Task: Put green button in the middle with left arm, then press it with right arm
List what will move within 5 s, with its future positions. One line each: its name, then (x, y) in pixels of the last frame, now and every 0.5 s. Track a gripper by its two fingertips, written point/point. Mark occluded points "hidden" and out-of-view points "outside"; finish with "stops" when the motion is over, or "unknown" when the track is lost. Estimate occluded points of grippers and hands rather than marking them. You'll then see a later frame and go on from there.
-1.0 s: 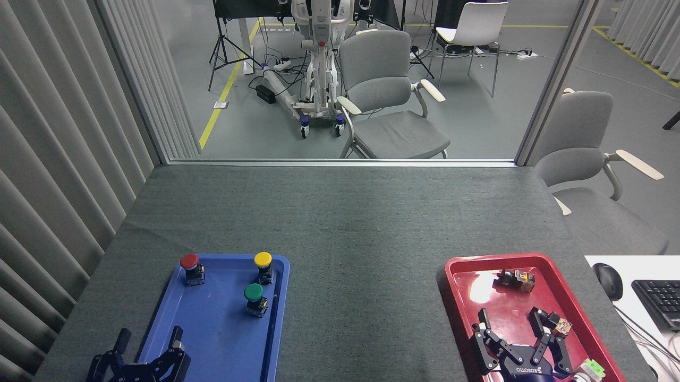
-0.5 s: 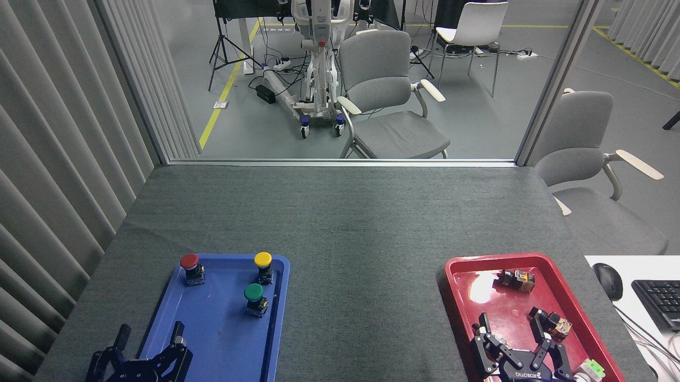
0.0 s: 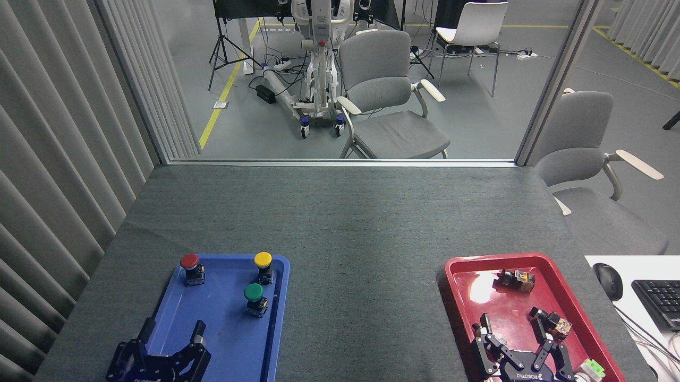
green push button: (255, 300) (255, 300) (255, 300) (255, 300) (255, 300) (255, 298) (261, 288) (366, 308) (374, 310) (369, 311) (368, 312)
robot's left gripper: (150, 315)/(196, 316) (177, 317)/(221, 324) (222, 307)/(258, 322) (225, 292)/(260, 304) (241, 290)/(274, 301) (260, 296)/(262, 297) (268, 283)/(268, 283) (373, 307)/(373, 307) (366, 300)/(388, 319) (335, 295)/(368, 318) (184, 300)/(228, 310)
robot's right gripper: (533, 318)/(485, 315) (531, 322)/(483, 320) (531, 322)/(483, 319) (531, 321)/(483, 318) (524, 319)/(476, 319) (522, 319)/(474, 318) (518, 319)/(471, 318) (519, 319)/(471, 318) (519, 319)/(471, 318) (506, 318)/(459, 319) (465, 303)/(430, 307)

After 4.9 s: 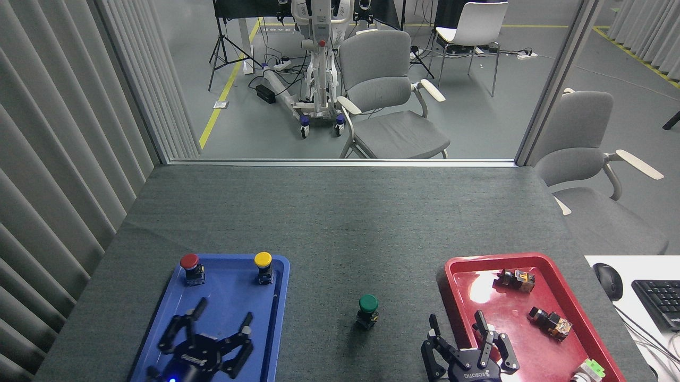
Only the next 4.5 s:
robot's left gripper: (207, 295)/(249, 307) (132, 312)/(179, 315) (114, 305)/(161, 305) (113, 292)/(160, 293) (109, 293)/(157, 293) (111, 295)/(158, 296) (111, 297)/(158, 297) (110, 297)/(157, 298) (126, 299)/(171, 303) (127, 303)/(169, 305)
robot's right gripper: (474, 310)/(435, 314) (408, 284)/(400, 286) (374, 283)/(370, 285) (365, 291)/(360, 292) (364, 297)/(359, 299) (383, 281)/(363, 284) (401, 272)/(373, 275) (476, 302)/(430, 301) (498, 317)/(451, 316) (503, 317)/(456, 315)

